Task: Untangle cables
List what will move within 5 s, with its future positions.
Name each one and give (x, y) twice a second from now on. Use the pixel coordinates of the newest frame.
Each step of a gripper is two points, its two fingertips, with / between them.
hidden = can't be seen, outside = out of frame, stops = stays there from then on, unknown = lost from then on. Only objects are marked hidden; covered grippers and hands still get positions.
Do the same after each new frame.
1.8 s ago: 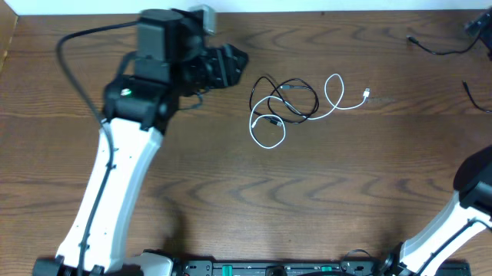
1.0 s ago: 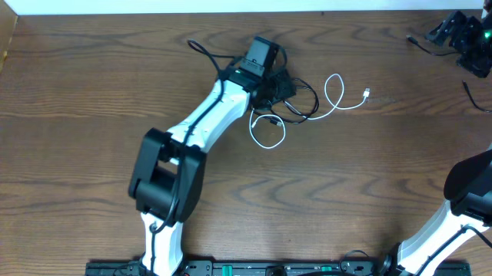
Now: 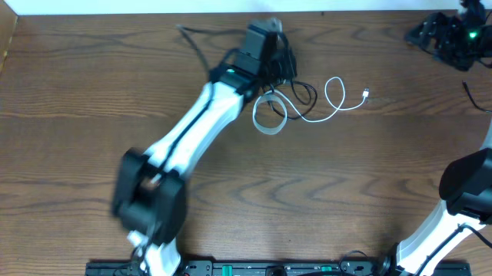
black cable: (291, 92) (267, 91) (242, 89) (204, 85) (191, 90) (191, 97) (194, 96) (204, 92) (186, 108) (151, 127) (188, 113)
white cable: (307, 107) (306, 107) (304, 107) (301, 108) (295, 112) (292, 115) (301, 110) (337, 101) (382, 97) (395, 95) (341, 91)
robot's left gripper: (296, 55)/(298, 55) (291, 3)/(292, 3) outside outside outside outside outside outside outside outside outside
robot's right gripper: (404, 35)/(431, 52) (372, 29)/(389, 38) (345, 41)/(362, 43) (308, 59)/(322, 48) (281, 82)/(300, 74) (268, 108)/(288, 110) (277, 123)/(277, 123) (381, 87)/(381, 87) (416, 91)/(416, 91) (385, 82)/(385, 82) (286, 75)/(286, 75)

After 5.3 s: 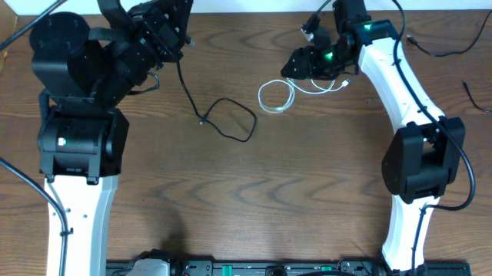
black cable: (216, 105) (215, 104) (216, 101) (217, 100) (231, 90) (244, 81) (351, 48) (421, 100) (475, 138) (468, 123) (468, 126)
robot's left gripper: outside outside outside outside outside (143, 41)/(147, 32) (143, 70)/(151, 60) (156, 71)/(164, 62) (161, 77)/(170, 69) (178, 75)/(188, 68) (256, 61)/(271, 58)
robot's right gripper: (282, 73)/(302, 75) (271, 69)/(287, 50) (226, 125)/(226, 102) (222, 123)/(217, 105) (191, 108)/(191, 108) (241, 39)/(241, 39) outside outside outside outside (448, 54)/(478, 78)

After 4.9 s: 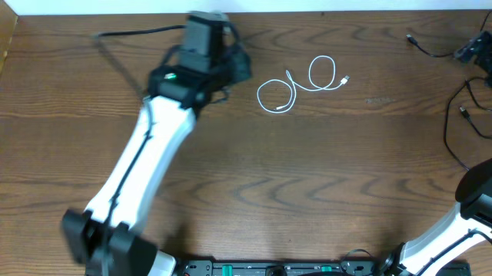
white cable: (302, 86) (302, 89) (302, 93) (301, 96) (278, 111) (274, 117) (274, 113) (265, 114) (264, 103) (261, 111) (270, 106)
robot's left gripper: (237, 61)/(252, 57) (287, 81)/(301, 78) (301, 91)/(302, 90) (288, 68)/(289, 68) (281, 80)/(282, 80) (278, 86)/(280, 86) (277, 89)/(279, 89) (272, 80)/(274, 80) (265, 81)/(266, 80) (268, 76)/(269, 75) (272, 78)/(273, 76)
robot's right gripper: (457, 53)/(487, 78) (431, 58)/(461, 80) (416, 58)/(445, 76) (373, 52)/(397, 59) (326, 85)/(339, 94) (283, 95)/(289, 100) (280, 89)/(280, 89) (267, 101)/(267, 101) (280, 83)/(280, 83) (272, 93)/(275, 90) (265, 96)/(269, 91)

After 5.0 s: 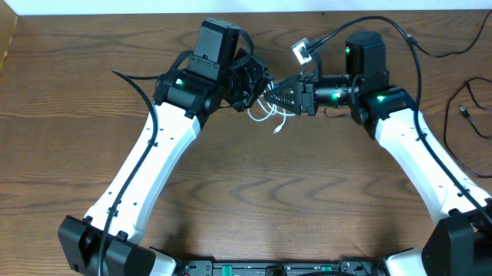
white cable: (270, 106) (281, 96) (312, 90) (419, 98) hidden hidden hidden hidden hidden hidden hidden
robot's left gripper: (272, 78)/(273, 76) (271, 78)/(273, 74) (263, 84)/(281, 67) (257, 78)/(279, 75) (256, 81)/(278, 79) (255, 83)/(278, 80) (255, 83)/(277, 80) (221, 71)/(251, 69) (178, 72)/(219, 65) stops
robot's right gripper: (265, 96)/(269, 91) (268, 92)/(268, 92) (308, 73)/(308, 73) (422, 66)/(422, 66) outside outside outside outside (406, 62)/(449, 70) (406, 120)/(456, 124) (402, 118)/(455, 115)

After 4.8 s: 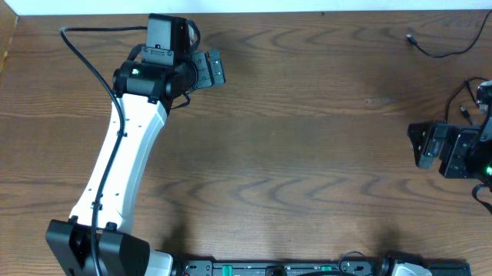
robot's left gripper: (178, 72)/(219, 65) (178, 72)/(219, 65) (178, 72)/(219, 65) (178, 72)/(219, 65) (178, 72)/(219, 65) (178, 72)/(219, 65) (163, 78)/(206, 70) (131, 118)/(177, 115) (133, 152)/(177, 151) (135, 159)/(179, 159) (135, 159)/(179, 159)
robot's right gripper: (409, 127)/(462, 130) (370, 135)/(419, 121) (357, 152)/(402, 140) (350, 162)/(392, 150) stops

